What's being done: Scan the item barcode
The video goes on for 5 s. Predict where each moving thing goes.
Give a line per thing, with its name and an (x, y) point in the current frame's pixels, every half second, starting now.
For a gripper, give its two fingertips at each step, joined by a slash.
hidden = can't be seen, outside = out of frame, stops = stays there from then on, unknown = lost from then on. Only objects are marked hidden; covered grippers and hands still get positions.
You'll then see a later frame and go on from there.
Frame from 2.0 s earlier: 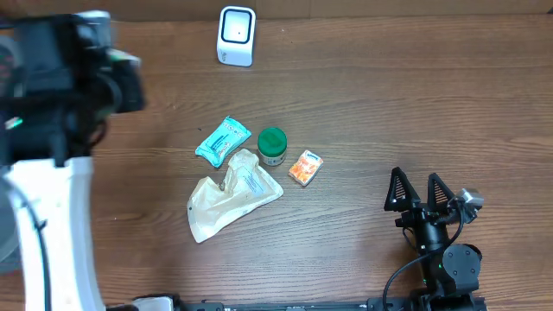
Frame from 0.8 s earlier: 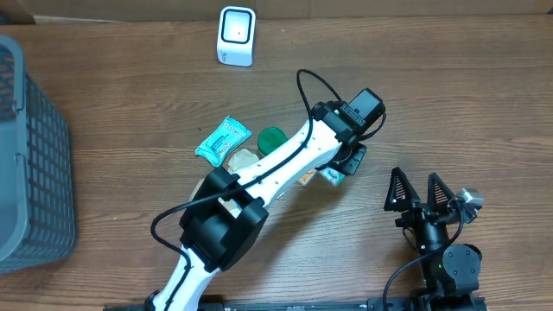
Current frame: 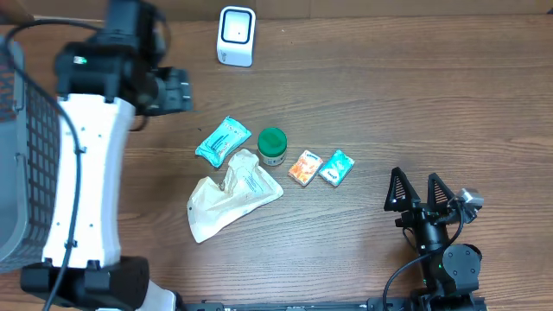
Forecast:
grey plastic basket: (33, 154) (33, 154) (31, 154) (27, 154) (20, 154) (7, 162) stops
robot's left gripper: (142, 106)/(184, 99) (29, 130)/(81, 115) (58, 120)/(95, 112) (51, 132)/(96, 122) (24, 143)/(68, 127) (87, 104)/(134, 100) (72, 105)/(121, 101) stops
robot's right gripper: (397, 170)/(430, 175) (397, 170)/(430, 175) (397, 170)/(430, 175) (397, 170)/(431, 175) (397, 170)/(430, 175) (397, 170)/(430, 175) (386, 175)/(419, 175) (383, 145)/(424, 143) (352, 88)/(393, 92) (294, 116)/(333, 108) (263, 122)/(300, 113)

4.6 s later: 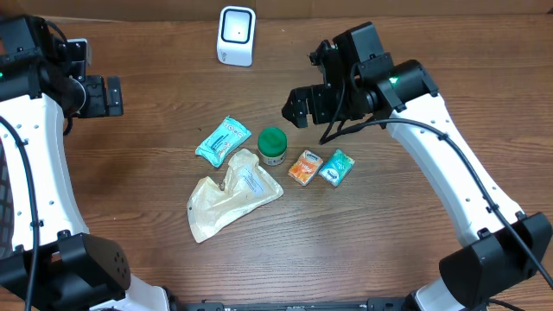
white jar with green lid: (272, 146) (272, 146) (272, 146) (272, 146) (273, 146) (274, 146) (275, 144) (273, 114) (288, 69) (279, 65) (275, 67)
robot's right gripper: (287, 114)/(325, 106) (257, 133)/(293, 118) (257, 154)/(287, 132) (261, 153)/(287, 133) (264, 151)/(286, 131) (266, 157)/(288, 134) (267, 152)/(285, 136) (266, 108)/(290, 104) (293, 51)/(304, 75) (286, 46)/(296, 66) (282, 52)/(293, 65)

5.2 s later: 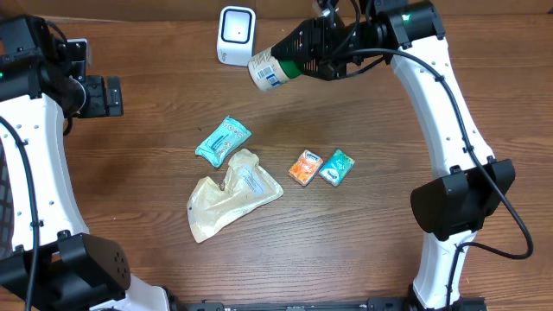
white jar with green lid: (274, 68) (266, 7) hidden hidden hidden (386, 88) (391, 104) (401, 107) (411, 109) (420, 110) hidden
robot's right gripper: (279, 55)/(293, 66) outside (239, 5)/outside (240, 4)/outside outside (368, 73)/(396, 81) (389, 91)/(411, 100) (412, 106)/(432, 116) (417, 83)/(451, 101) (396, 80)/(428, 95) (349, 140)/(367, 145)

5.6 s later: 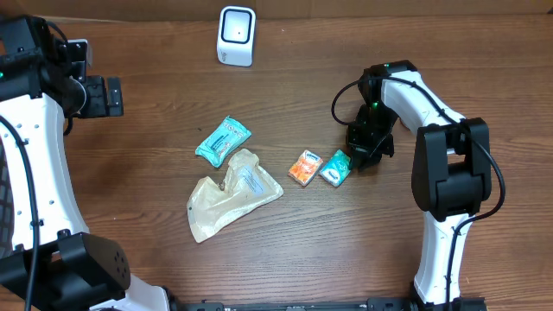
small teal tissue pack: (336, 168) (328, 149) (327, 145) (326, 145) (326, 145) (325, 145) (322, 142) (308, 124) (305, 109) (301, 116) (277, 33)
robot's right gripper: (353, 168)/(358, 169) (341, 128)/(353, 131) (331, 148)/(350, 155) (340, 131)/(354, 134) (338, 136)/(353, 141) (330, 150)/(338, 155) (328, 156)/(328, 156) (313, 135)/(314, 135) (312, 123)/(312, 123) (307, 128)/(307, 128) (287, 45)/(287, 45)

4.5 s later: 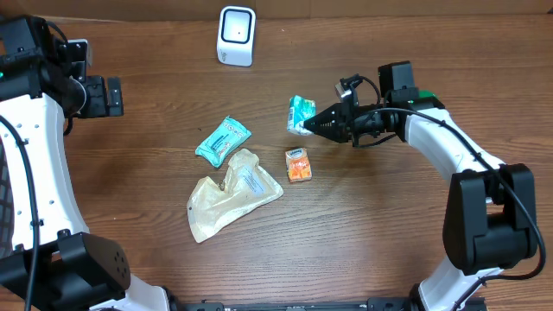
small teal tissue pack: (301, 116) (277, 33) hidden (233, 28) (247, 15) (277, 21) (357, 106) (406, 155) (415, 162) stops
robot's right gripper: (307, 128)/(307, 128) (287, 45)/(287, 45) (245, 3)/(245, 3) (246, 31)/(246, 31) (252, 32)/(252, 32) (297, 40)/(297, 40) (372, 121)/(372, 121) (405, 146)/(427, 150) (338, 141)/(357, 146) (299, 176)/(308, 178) (305, 175)/(305, 175)

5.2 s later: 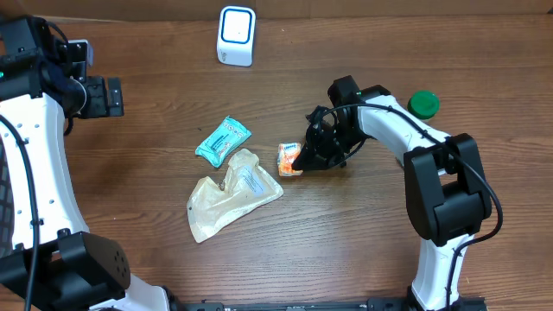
small orange tissue pack: (290, 160) (308, 154) (294, 137) (280, 120) (275, 107) (276, 105) (283, 93) (308, 38) hidden (244, 9) (242, 17)
robot's right gripper: (297, 168)/(297, 168) (314, 160)/(324, 162) (323, 163)/(323, 163) (279, 128)/(279, 128) (285, 121)/(285, 121) (286, 119)/(286, 119) (288, 125)/(288, 125) (307, 21)/(307, 21) outside (254, 20)/(254, 20) (256, 22)/(256, 22)

